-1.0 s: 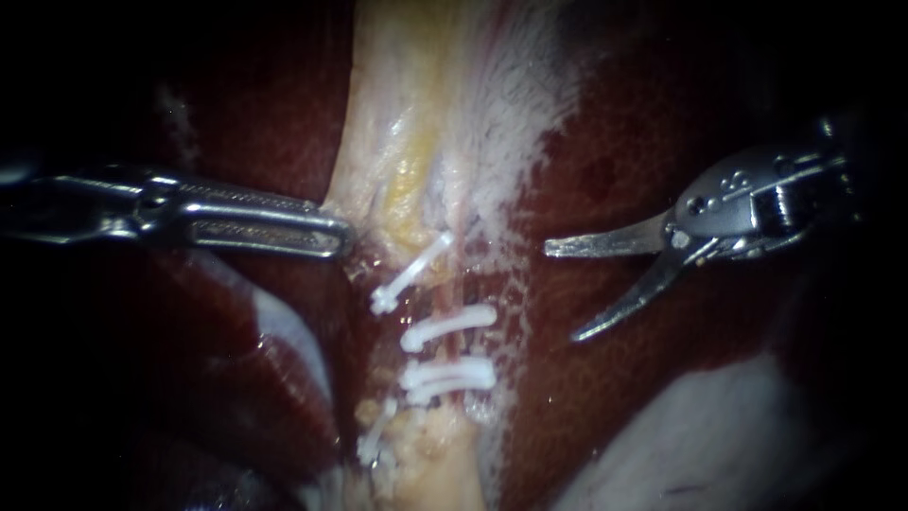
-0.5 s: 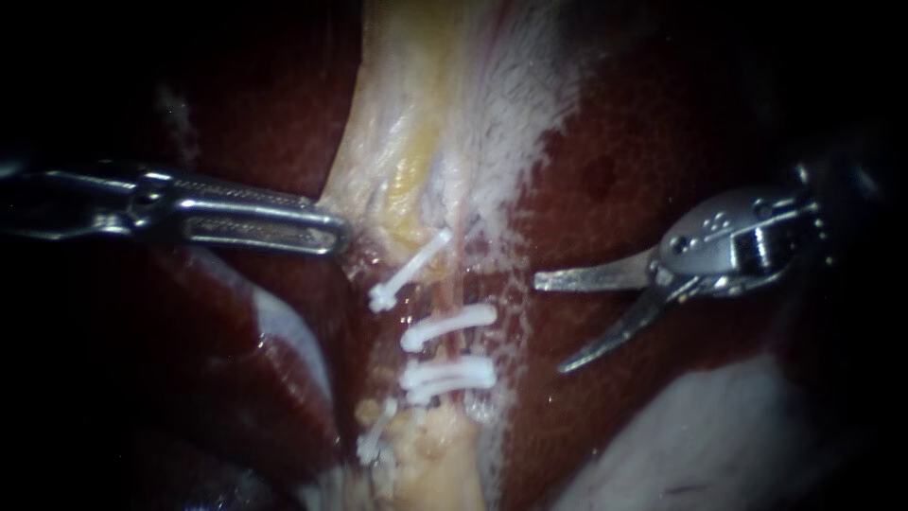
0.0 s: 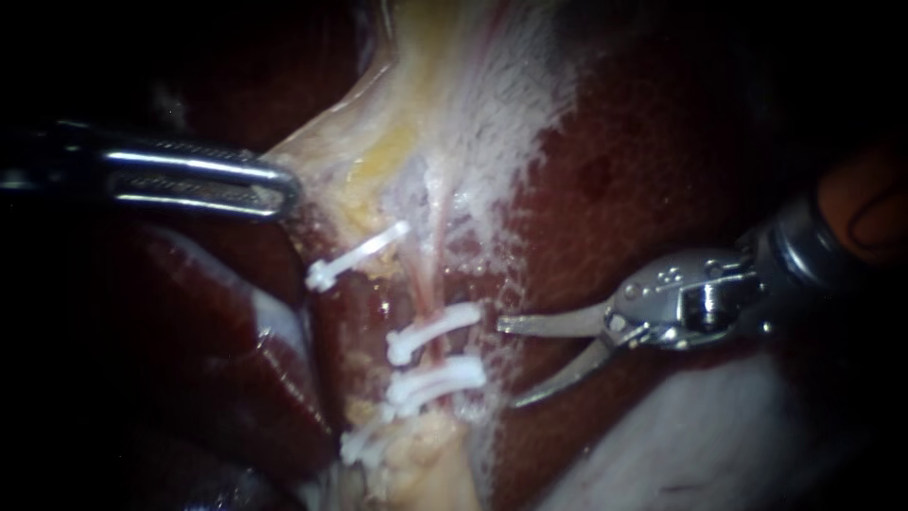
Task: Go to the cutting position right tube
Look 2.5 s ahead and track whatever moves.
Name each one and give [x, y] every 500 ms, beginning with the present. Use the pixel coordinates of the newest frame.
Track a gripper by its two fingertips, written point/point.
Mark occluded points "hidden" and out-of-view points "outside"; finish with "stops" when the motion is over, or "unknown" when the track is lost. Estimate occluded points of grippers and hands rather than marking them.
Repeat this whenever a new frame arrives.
thin pink tube with white clips: [433, 332] [420, 337] stops
white surgical clip: [356, 257] [336, 260] stops
left gripper: [299, 186]/[292, 207] [275, 185]/[267, 207] stops
right gripper: [498, 325]/[512, 403] [473, 336]/[485, 407] [443, 340]/[451, 398] [418, 357]/[418, 387] [402, 367]/[399, 384] [389, 375]/[383, 383]

